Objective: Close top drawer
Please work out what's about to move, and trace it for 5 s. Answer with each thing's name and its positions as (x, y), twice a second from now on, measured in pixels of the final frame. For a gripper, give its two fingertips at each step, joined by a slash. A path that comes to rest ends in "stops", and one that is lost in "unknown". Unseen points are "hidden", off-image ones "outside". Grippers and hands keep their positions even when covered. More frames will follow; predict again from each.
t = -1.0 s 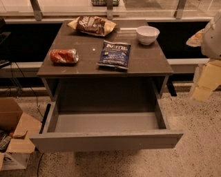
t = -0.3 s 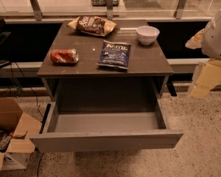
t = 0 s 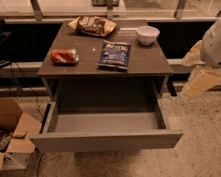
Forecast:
gray top drawer: (106, 116) (106, 116) (106, 116) (106, 116) (106, 114) (106, 111) (106, 108) (105, 98) (105, 96) (105, 94) (105, 91)
robot gripper with yellow fingers: (181, 63)/(183, 96) (172, 91)/(171, 107) (160, 123)/(160, 129) (158, 127)/(161, 133) (157, 130)/(159, 137) (154, 133)/(157, 139) (152, 136)/(155, 142) (146, 130)/(150, 136) (146, 131)/(149, 136) (143, 123)/(146, 129) (140, 116)/(143, 121)

